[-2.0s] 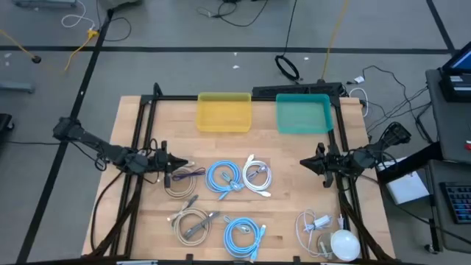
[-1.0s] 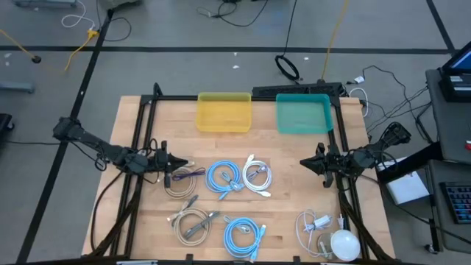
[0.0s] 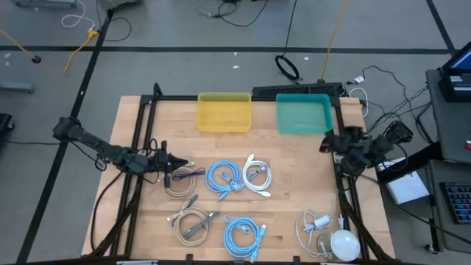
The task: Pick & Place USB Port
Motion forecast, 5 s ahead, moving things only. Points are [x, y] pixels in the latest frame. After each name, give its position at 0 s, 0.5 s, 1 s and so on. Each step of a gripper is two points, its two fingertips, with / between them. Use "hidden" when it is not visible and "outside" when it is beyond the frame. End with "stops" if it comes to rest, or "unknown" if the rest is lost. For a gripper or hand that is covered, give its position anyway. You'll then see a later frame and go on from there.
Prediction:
robot's left gripper: [189, 163]/[189, 164] [189, 163]/[189, 164] [182, 141]/[183, 142] [149, 104]/[149, 104] [156, 91]/[156, 92] [174, 120]/[175, 121] [180, 114]/[181, 115] [183, 123]/[183, 124] [189, 143]/[189, 144] stops
robot's right gripper: [328, 132]/[328, 132] [348, 124]/[348, 124] [369, 101]/[369, 101] [370, 96]/[370, 96] [350, 98]/[351, 98] [325, 112]/[325, 111] [313, 104]/[313, 104] [260, 120]/[260, 119] [244, 143]/[244, 143] [240, 161]/[238, 155] [257, 153]/[257, 141]

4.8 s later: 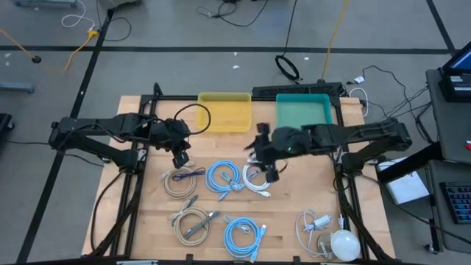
small gray cable bundle: [256, 173] [256, 173] [256, 173] hidden hidden hidden hidden [296, 127] stops
robot's right gripper: [247, 158]/[245, 145] [267, 174]/[265, 164] [259, 177]/[256, 168] [257, 176]/[254, 168] [257, 175]/[255, 170] [256, 173]/[256, 172] [274, 125]/[274, 125] [308, 117]/[308, 117] [301, 120]/[301, 120] [300, 120]/[300, 117] [298, 121]/[300, 114]

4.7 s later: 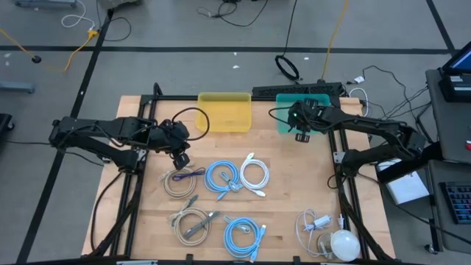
white coiled cable: [255, 175] [255, 175] [255, 175] [255, 175] [255, 175] [255, 176] [256, 177] [256, 177] [256, 177] [261, 177] [238, 138]
robot's left gripper: [190, 145]/[190, 146] [190, 145]/[190, 146] [188, 146]/[189, 147] [193, 156]/[193, 157] [192, 160]/[193, 161] stops
robot's right gripper: [300, 121]/[301, 116] [288, 118]/[292, 110] [253, 152]/[255, 143] [261, 171]/[262, 163] [258, 170]/[259, 162] [260, 169]/[261, 167] [259, 160]/[259, 160] [265, 162]/[268, 156] [266, 168]/[271, 159] [263, 168]/[263, 168] [239, 119]/[240, 118]

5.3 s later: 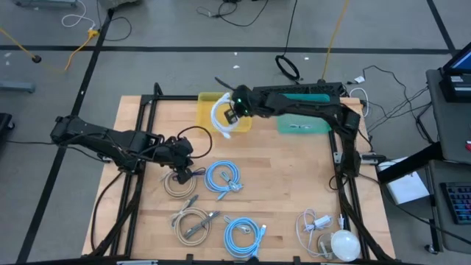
white coiled cable: [225, 115] [229, 102] [230, 120] [230, 120] [233, 124] stops
small light-blue cable bundle: [230, 181] [230, 181] [230, 181] [230, 181] [230, 181] [230, 181] [230, 181] [230, 181] [230, 181] [230, 181] [239, 170]
yellow plastic tray: [224, 113] [224, 113] [226, 120] stops
robot's left gripper: [193, 163]/[193, 164] [192, 169]/[192, 170] [192, 169]/[192, 170] [192, 168]/[192, 169] [192, 168]/[192, 169] [196, 161]/[196, 162] [209, 181]/[209, 182] [227, 177]/[225, 185] [226, 168]/[222, 177] [227, 173]/[223, 181] [224, 178]/[224, 178]
robot's right gripper: [235, 108]/[235, 107] [239, 96]/[240, 96] [237, 111]/[238, 110] [237, 114]/[237, 114] [233, 115]/[238, 110] [231, 131]/[232, 125] [263, 156]/[265, 149] [277, 157]/[281, 151] [281, 160]/[284, 155] [282, 163]/[285, 157] [280, 159]/[284, 154]

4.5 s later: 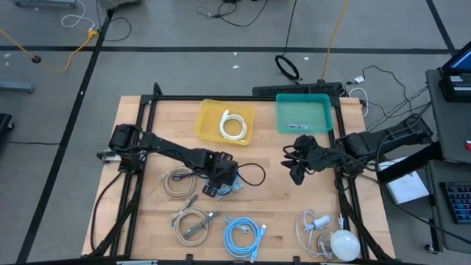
small light-blue cable bundle: [230, 181] [239, 170] [248, 159] [257, 147] [261, 147] [261, 147] [261, 147] hidden hidden hidden hidden
robot's left gripper: [227, 173]/[223, 181] [224, 178]/[224, 178] [240, 146]/[240, 147] [242, 131]/[242, 131] [238, 135]/[238, 136] [233, 147]/[233, 147] [227, 162]/[227, 162] [225, 165]/[225, 165] stops
robot's right gripper: [282, 163]/[285, 157] [280, 159]/[284, 154] [272, 144]/[276, 139] [262, 142]/[264, 137] [271, 154]/[275, 149] [271, 156]/[270, 149] [263, 149]/[260, 142] [266, 150]/[262, 144] [261, 152]/[257, 147] [261, 146]/[261, 145] [301, 117]/[302, 116]

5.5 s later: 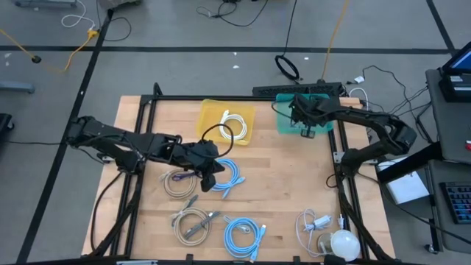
blue coiled cable: [223, 177] [223, 177] [223, 177] [223, 177] [223, 177] [223, 176] [224, 172] [228, 164] [233, 126] [230, 112] [221, 122]
robot's left gripper: [225, 169]/[225, 169] [225, 167]/[225, 167] [225, 164]/[225, 164] [216, 169]/[216, 170] [209, 187]/[208, 188] [219, 180]/[215, 191] [210, 183]/[206, 191] [219, 179]/[219, 180] [235, 131]/[235, 131] [234, 120]/[234, 120] [224, 135]/[224, 136]
robot's right gripper: [309, 118]/[309, 117] [305, 119]/[306, 111] [293, 113]/[298, 105] [286, 154]/[288, 146] [273, 165]/[275, 159] [268, 160]/[270, 156] [269, 165]/[271, 161] [269, 163]/[270, 159] [265, 157]/[266, 153] stops

